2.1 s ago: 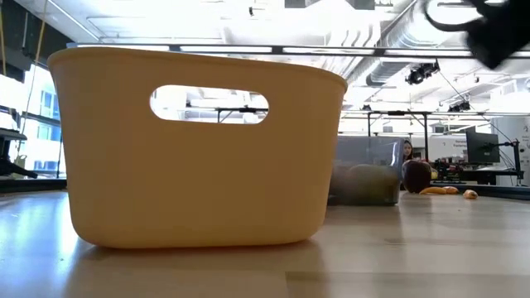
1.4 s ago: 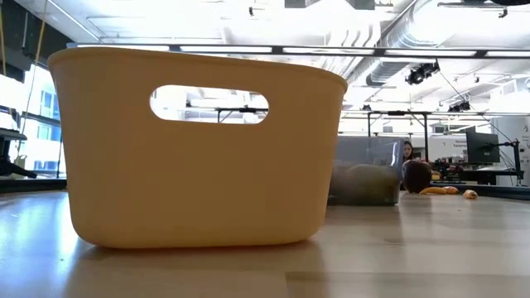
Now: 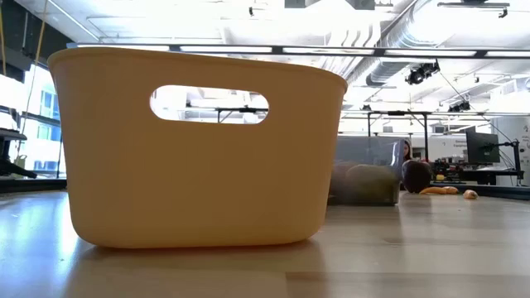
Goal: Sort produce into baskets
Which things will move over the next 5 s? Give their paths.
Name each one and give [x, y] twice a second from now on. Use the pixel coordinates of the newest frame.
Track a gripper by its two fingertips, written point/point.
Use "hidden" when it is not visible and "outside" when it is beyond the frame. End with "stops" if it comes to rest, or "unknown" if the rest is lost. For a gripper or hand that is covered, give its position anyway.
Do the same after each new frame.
red onion: hidden hidden hidden [429, 12] [279, 28] [246, 44] [223, 134] [214, 171] stops
robot's right gripper: outside outside outside outside/[375, 42] outside/[259, 77] outside/[250, 74] outside/[242, 72] [348, 31]/[353, 82] [367, 46]/[372, 109] [368, 45]/[372, 108] [362, 48]/[370, 109]

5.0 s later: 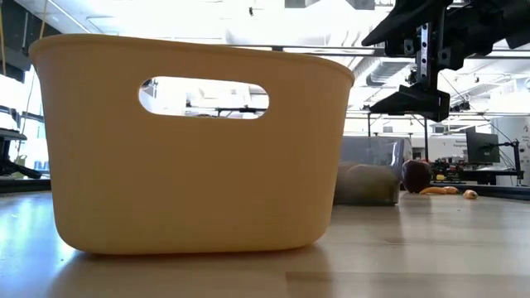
red onion: hidden hidden hidden hidden hidden hidden hidden [170, 86] [183, 92] [186, 127] [180, 151]
robot's left gripper: outside outside outside outside outside outside [109, 26]/outside [178, 104]/[195, 78] [180, 106]/[197, 74] [183, 75]/[190, 21] [183, 2]/outside
robot's right gripper: [362, 48]/[370, 109] [360, 51]/[368, 110] [360, 53]/[369, 112] [361, 55]/[370, 113] [360, 58]/[370, 114] [363, 66]/[374, 120] [363, 66]/[374, 120] [361, 71]/[373, 122] [359, 64]/[371, 118] [353, 36]/[361, 96] outside/[336, 30]

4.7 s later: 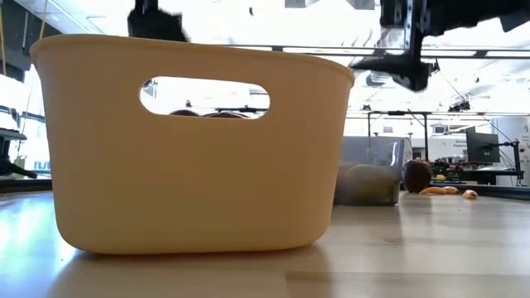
red onion: [184, 150] [178, 151] [172, 152] stops
red onion: hidden hidden hidden hidden hidden hidden hidden hidden hidden [229, 60] [233, 70]
robot's left gripper: [192, 42]/outside [138, 46]/[160, 26] [106, 104]/[136, 109] [106, 134]/[137, 140] [109, 144]/[140, 148] [108, 159]/[139, 160] [115, 162]/[146, 161] [144, 137]/[167, 132] [206, 73]/[221, 44] [241, 72]/[254, 20] [249, 89]/[267, 37]
robot's right gripper: [345, 0]/[348, 67] outside/[335, 33] [309, 45]/[317, 91] [318, 63]/[325, 106] [319, 64]/[325, 106] [319, 65]/[325, 107] [318, 67]/[325, 108] [319, 47]/[322, 92] [323, 19]/[322, 68] outside/[321, 46] outside/[330, 21]

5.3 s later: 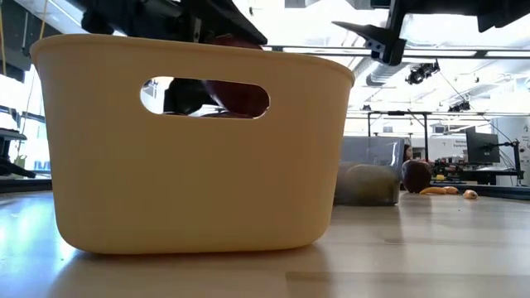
red onion: [235, 76] [245, 115] [248, 131] stops
red onion: [417, 176] [417, 176] [417, 176] [417, 176] [417, 176] [417, 176] [416, 176] [416, 176] [406, 163] [359, 83] [304, 25]
robot's left gripper: [248, 92]/[265, 34] [253, 44]/outside [190, 60]/[206, 31] [185, 69]/[201, 47] [179, 77]/[200, 59] [174, 84]/[193, 69] [176, 84]/[193, 68] [175, 85]/[193, 70] [174, 87]/[190, 69] [179, 67]/[196, 45] [205, 44]/[221, 3]
robot's right gripper: outside/[330, 21] outside [329, 53]/[346, 97] [337, 49]/[349, 85] [380, 129]/[417, 131] [400, 154]/[437, 151] [399, 173]/[436, 171] [400, 174]/[437, 173] [401, 174]/[423, 173] [333, 75]/[351, 93] outside/[304, 28]

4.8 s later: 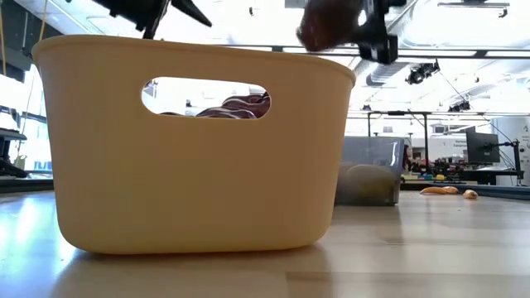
red onion: [224, 164] [224, 164] [197, 156] [187, 154] [187, 154] [183, 154] stops
red onion: [329, 22] [266, 30] [259, 22] [247, 13] [244, 22] [243, 74] [249, 92] [253, 96] stops
robot's left gripper: [196, 52]/[213, 19] [220, 4]/outside outside outside outside outside outside outside outside outside outside
robot's right gripper: [314, 2]/[324, 46] [251, 6]/[264, 59] outside/[253, 42] outside/[243, 33] [229, 2]/[245, 53] outside/[245, 59] outside/[248, 19] [303, 6]/[321, 47] [307, 21]/[328, 59] [306, 23]/[327, 59] [310, 28]/[331, 62]

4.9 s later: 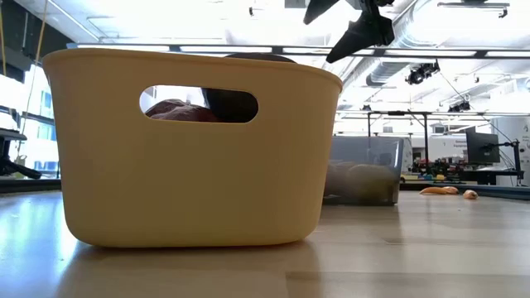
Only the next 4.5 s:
small reddish vegetable: hidden [135, 44] [156, 87] hidden hidden hidden hidden hidden hidden [274, 12]
robot's left gripper: outside [105, 26]/[105, 26] [175, 95]/[176, 95] [173, 99]/[175, 98] [166, 99]/[175, 92] [162, 88]/[171, 76] [173, 80]/[184, 66] [175, 79]/[185, 66] [172, 79]/[182, 64] outside
robot's right gripper: [307, 25]/[329, 60] [328, 27]/[348, 60] [334, 26]/[356, 61] [346, 18]/[367, 55] [365, 26]/[384, 63] outside outside outside outside [380, 39]/[381, 40]

